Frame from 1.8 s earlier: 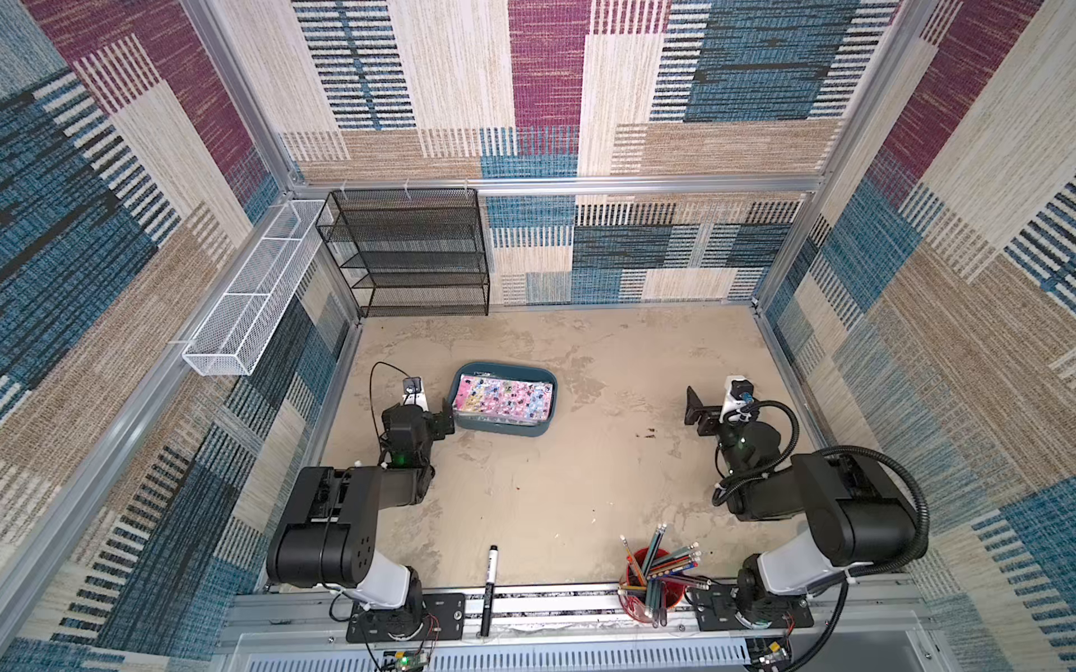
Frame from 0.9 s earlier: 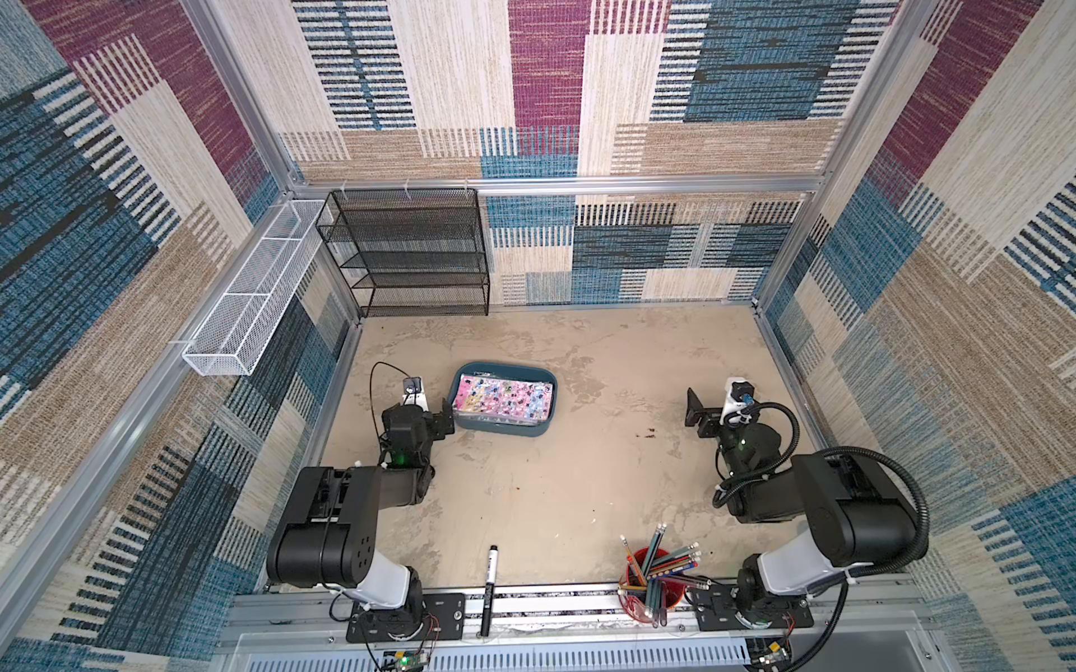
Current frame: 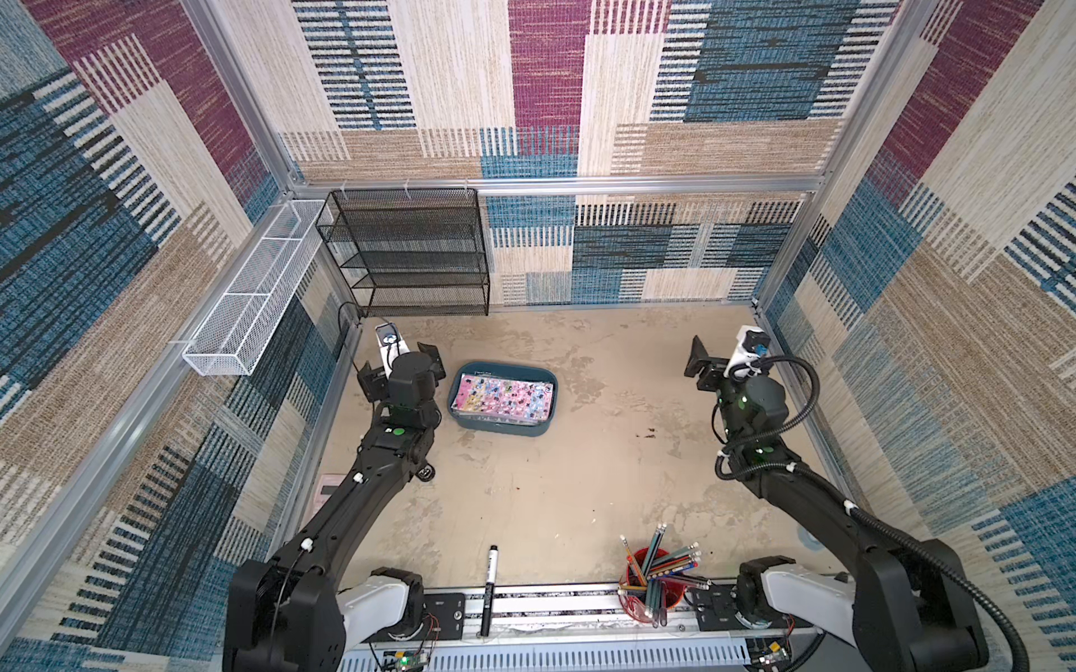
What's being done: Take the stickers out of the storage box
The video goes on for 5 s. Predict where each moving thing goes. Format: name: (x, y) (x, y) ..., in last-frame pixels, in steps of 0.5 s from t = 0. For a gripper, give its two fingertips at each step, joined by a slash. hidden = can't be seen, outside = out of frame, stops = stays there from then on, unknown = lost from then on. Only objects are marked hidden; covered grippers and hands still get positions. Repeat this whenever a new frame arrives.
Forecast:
teal storage box: (503, 398) (503, 398) (503, 398) (504, 396) (513, 388) (519, 383) (521, 380) (523, 380) (553, 403) (590, 425) (618, 436)
multicolored pink sticker sheet: (503, 398) (503, 398) (503, 398) (504, 396) (513, 388) (519, 383) (521, 380) (523, 380) (554, 402) (591, 424) (620, 436)
robot's left gripper: (368, 363)/(416, 346) (371, 415)/(410, 383) (448, 440)/(472, 416) (472, 440)/(486, 425) (482, 423)/(495, 407) (484, 421)/(495, 408) (495, 410)/(499, 405) (488, 402)/(504, 388) (509, 402)/(510, 401) (558, 428)/(560, 427) (580, 430)/(584, 430)
robot's right gripper: (696, 338)/(743, 343) (628, 348)/(629, 348) (618, 361)/(619, 361) (621, 360)/(625, 360) (618, 363)/(622, 362) (616, 361)/(621, 360) (616, 361)/(621, 359) (613, 354)/(620, 353) (612, 361)/(620, 359) (620, 399)/(628, 397) (629, 419)/(635, 418)

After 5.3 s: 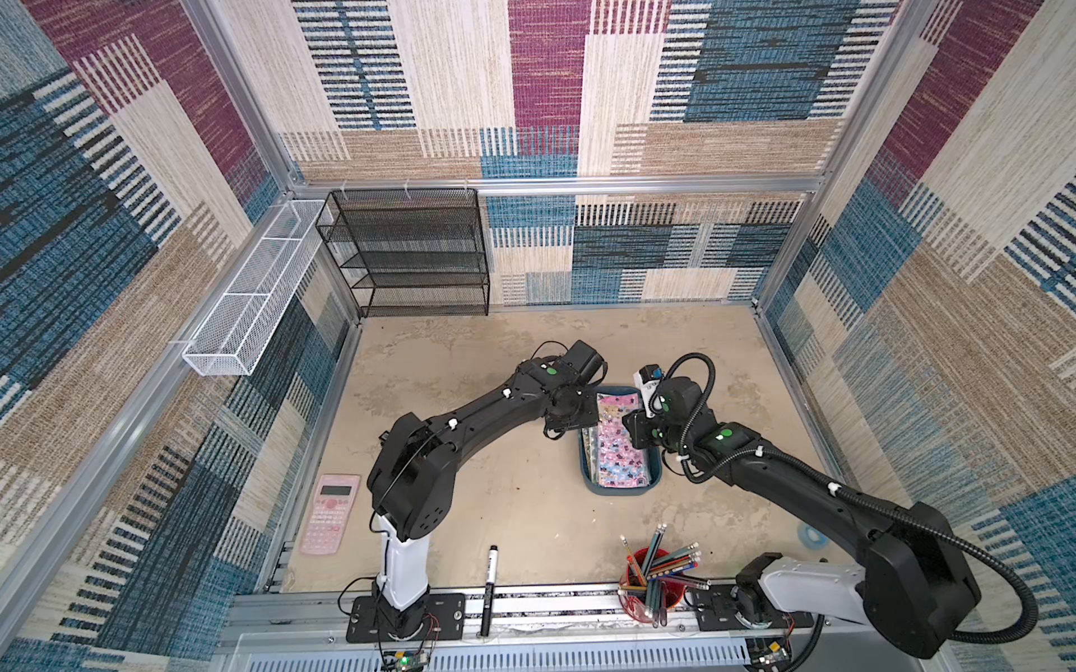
multicolored pink sticker sheet: (622, 438) (622, 438) (619, 444) (615, 452) (612, 450) (608, 445) (610, 423) (619, 381) (617, 356) (607, 354) (585, 347)
robot's left gripper: (574, 424)/(594, 421) (576, 428)/(593, 426) (578, 434)/(593, 432) (582, 435)/(585, 435) (579, 432)/(581, 432) (579, 432)/(582, 432) (569, 418)/(604, 408) (563, 380)/(597, 372) (570, 354)/(594, 350) (587, 352)/(597, 350) (577, 337)/(578, 337)
robot's right gripper: (623, 420)/(629, 419) (612, 422)/(612, 422) (595, 440)/(596, 440) (595, 427)/(595, 427) (610, 427)/(619, 426) (607, 450)/(609, 450) (622, 421)/(622, 421) (641, 380)/(641, 380) (635, 356)/(635, 356) (624, 355)/(624, 356) (613, 354)/(628, 353)

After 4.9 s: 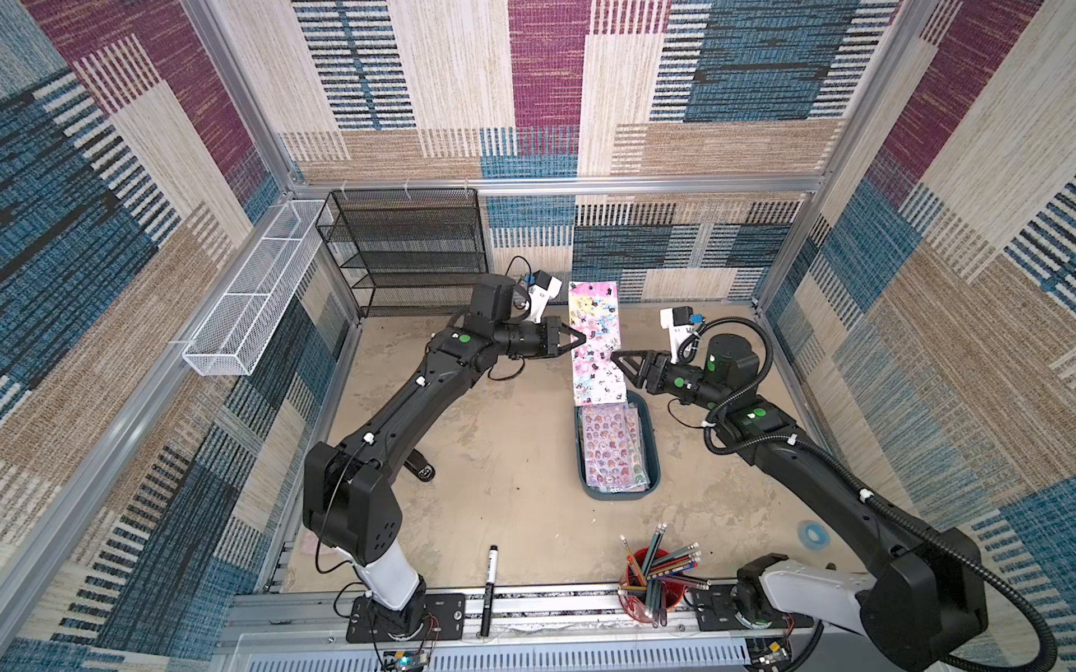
multicolored pink sticker sheet: (597, 343) (505, 374) (456, 385) (439, 386) (429, 386) stops
robot's left gripper: (584, 339)/(584, 339) (496, 367)/(498, 367) (452, 375)/(453, 374) (430, 375)/(431, 375) (408, 381)/(423, 383) (402, 362)/(413, 363) (506, 394)/(522, 392) (558, 416)/(575, 413) (573, 417)/(589, 415) (574, 420)/(585, 418) (584, 416)/(585, 416)
robot's right gripper: (612, 355)/(625, 355) (624, 355)/(649, 354) (630, 359)/(664, 357) (627, 364)/(661, 363) (626, 365)/(660, 365) (621, 365)/(651, 364) (614, 414)/(635, 410) (612, 445)/(627, 443) (602, 450)/(614, 450) stops

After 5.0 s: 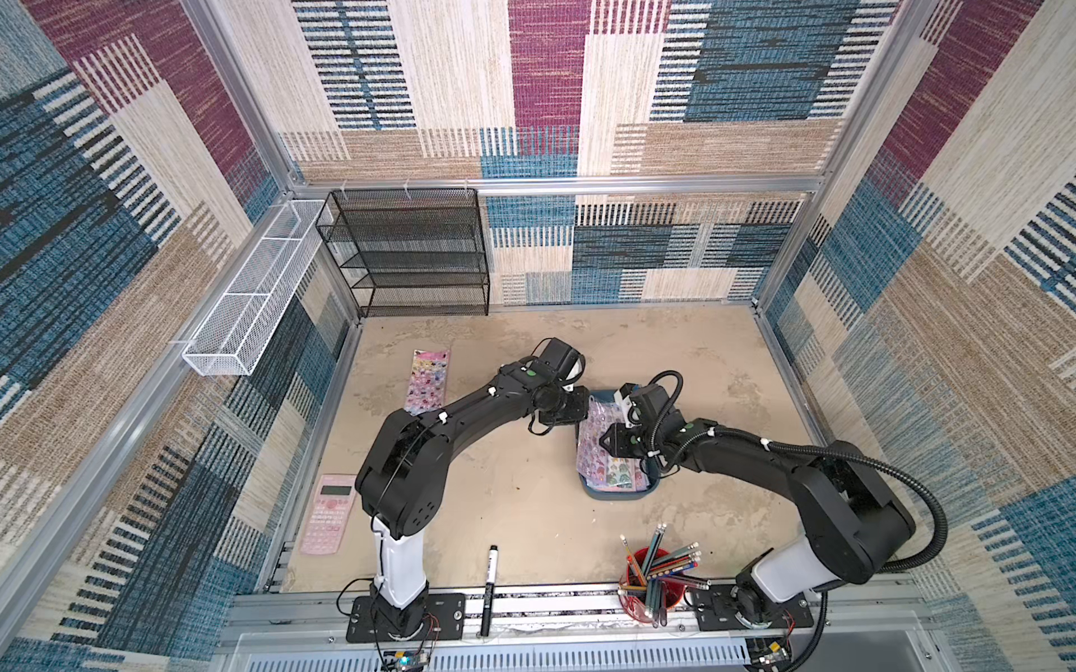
lilac sticker sheet: (597, 444) (585, 417) (575, 373) (575, 368) (575, 363) (575, 358) (531, 368) (501, 396) (494, 405) (486, 394) (485, 388)
robot's left gripper: (584, 417)/(585, 416) (577, 394)/(577, 394) (563, 355)/(563, 355) (565, 342)/(565, 342) (556, 353)/(566, 347) (557, 366)/(558, 366) (519, 371)/(520, 370) (491, 396)/(492, 395) (481, 405)/(482, 405) (473, 399)/(473, 399) (471, 396)/(471, 395)
robot's right gripper: (602, 442)/(612, 443) (613, 440)/(623, 441) (613, 387)/(641, 388) (595, 380)/(606, 381) (587, 375)/(587, 375) (584, 373)/(585, 374) (596, 369)/(613, 371) (607, 377)/(628, 378) (610, 381)/(632, 381) stops

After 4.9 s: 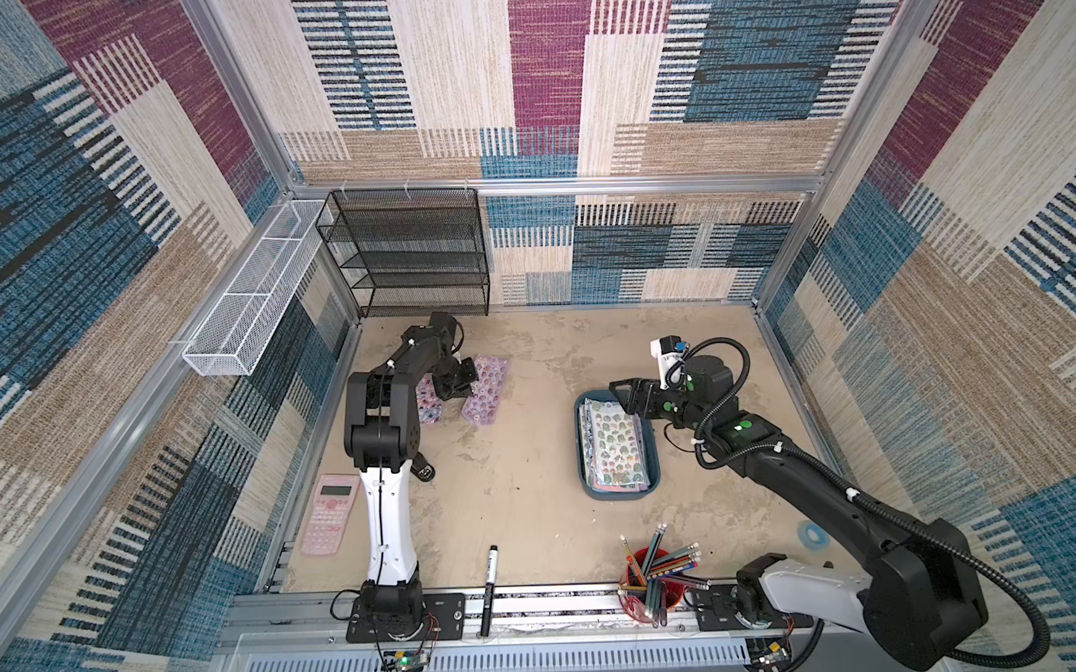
white and green sticker sheet: (615, 445) (615, 445) (615, 445) (615, 445) (615, 445) (605, 445) (600, 449) (598, 453) (600, 456) (605, 459) (609, 406)
robot's left gripper: (471, 397)/(472, 396) (465, 393)/(470, 390) (449, 386)/(459, 382) (474, 393)/(484, 389) (538, 414)/(555, 412) (560, 434)/(579, 432) (574, 437)/(582, 436) (577, 439)/(579, 439) (577, 446)/(580, 445) (583, 447)/(588, 446) (573, 423)/(595, 418)
robot's right gripper: (610, 386)/(634, 386) (612, 387)/(636, 388) (614, 386)/(639, 386) (627, 385)/(632, 386) (621, 431)/(622, 431) (599, 447)/(599, 447) (595, 450)/(595, 450) (607, 443)/(618, 443) (604, 463)/(617, 465) (609, 471)/(610, 471) (621, 424)/(621, 424)

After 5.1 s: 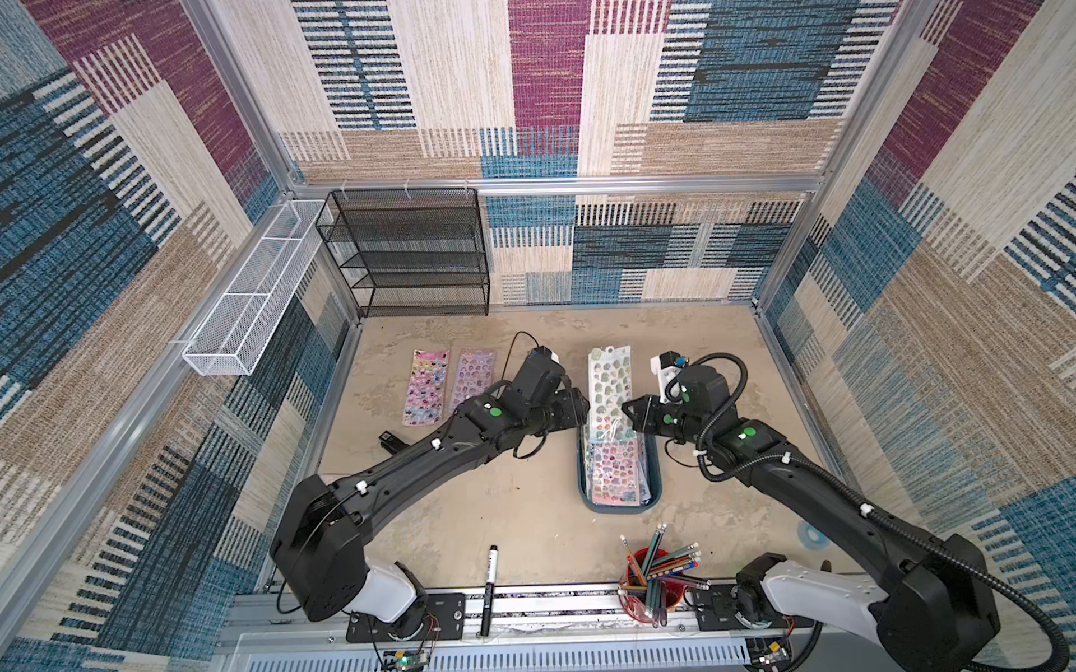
white and green sticker sheet: (610, 395) (593, 348) (585, 353) (561, 359) (542, 375) (534, 385) (531, 387) (526, 386) stops
robot's left gripper: (565, 410)/(588, 405) (546, 364)/(566, 359) (577, 353)/(580, 353) (563, 348)/(564, 348) (540, 376)/(541, 376) (533, 381)/(534, 381) (528, 382)/(529, 382) (524, 383)/(528, 381) (505, 382)/(518, 379) (502, 371)/(516, 369) (521, 383)/(536, 382)
robot's right gripper: (622, 407)/(623, 407) (604, 362)/(605, 362) (596, 373)/(596, 373) (598, 368)/(611, 366) (608, 376)/(627, 374) (610, 381)/(633, 378) (610, 384)/(634, 383) (611, 386)/(636, 385) (610, 385)/(635, 384) (613, 383)/(638, 382) (617, 403)/(633, 401)

